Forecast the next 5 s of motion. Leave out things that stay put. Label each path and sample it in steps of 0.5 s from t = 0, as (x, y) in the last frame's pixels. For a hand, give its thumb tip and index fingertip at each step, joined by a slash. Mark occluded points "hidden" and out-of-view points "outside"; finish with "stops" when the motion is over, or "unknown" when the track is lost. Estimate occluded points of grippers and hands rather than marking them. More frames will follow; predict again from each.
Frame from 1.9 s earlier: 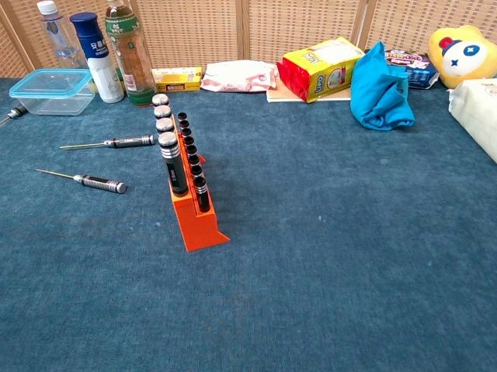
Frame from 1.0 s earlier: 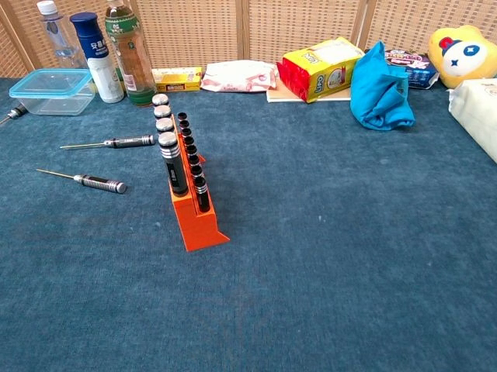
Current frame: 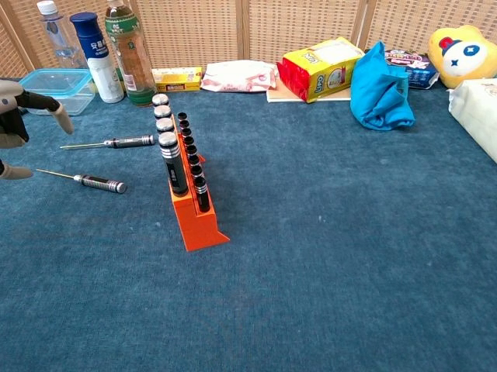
black-handled hex screwdriver: (90, 181) (90, 181) (90, 181) (90, 181) (90, 181) (90, 181) (90, 181) (90, 181) (91, 182) (97, 178) (96, 168)
five-fingered robot hand: (32, 174)/(71, 133) (64, 178)/(89, 154) (76, 181)/(100, 159) (90, 184)/(113, 165) (101, 187)/(122, 171) (104, 189)/(124, 176) (106, 191)/(125, 177) (108, 191)/(127, 179) (106, 195)/(125, 183) (105, 197)/(120, 191) (102, 188)/(116, 184)

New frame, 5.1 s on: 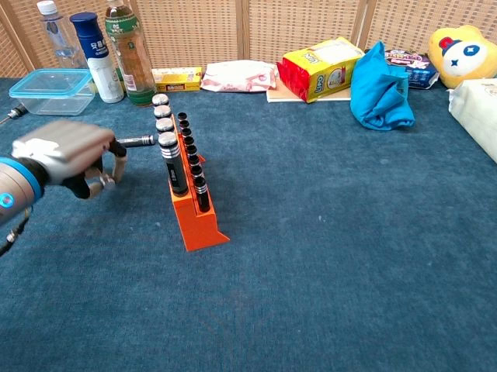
black-handled hex screwdriver: (95, 166) (55, 109) (51, 57) (73, 42) (95, 42) (106, 50) (127, 56) (121, 64) (138, 56) (139, 55) (134, 61)
five-fingered robot hand: (102, 186)/(116, 182) (46, 116)/(59, 107) (27, 51)/(39, 35) (40, 22)/(51, 2) (60, 12)/(73, 0) (74, 21)/(87, 0) (99, 25)/(113, 3) (98, 36)/(112, 18) (114, 24)/(127, 6) (111, 19)/(126, 2) (110, 29)/(125, 10)

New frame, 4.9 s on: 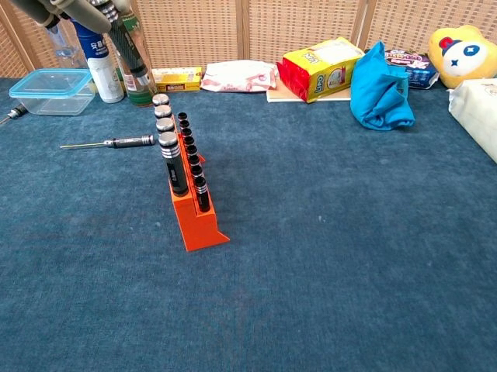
black-handled hex screwdriver: (134, 60) (133, 62) (133, 64) (133, 67) (137, 74) (142, 84) (147, 92) (154, 97) (157, 102) (160, 107) (161, 107)
five-fingered robot hand: (109, 29)/(125, 9) (110, 32)/(125, 13) (110, 34)/(126, 15) (112, 38)/(126, 19) (117, 46)/(131, 28) (125, 58)/(138, 41) (134, 69)/(145, 53) (144, 76)/(155, 62) (149, 84)/(160, 71) (153, 92)/(164, 80) (154, 91)/(165, 79)

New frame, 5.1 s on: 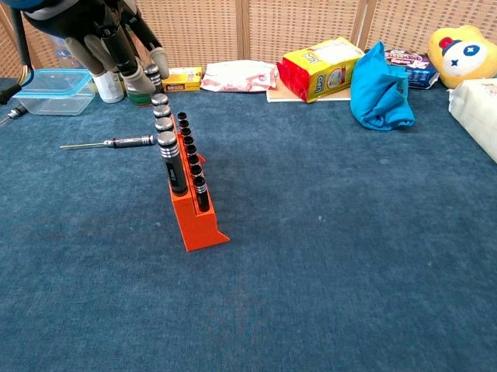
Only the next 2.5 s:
black-handled hex screwdriver: (161, 106) (161, 107) (162, 113) (165, 120) stops
five-fingered robot hand: (154, 91)/(165, 78) (154, 93)/(166, 80) (155, 94)/(167, 83) (157, 91)/(171, 83) (141, 62)/(157, 46) (120, 29)/(132, 0)

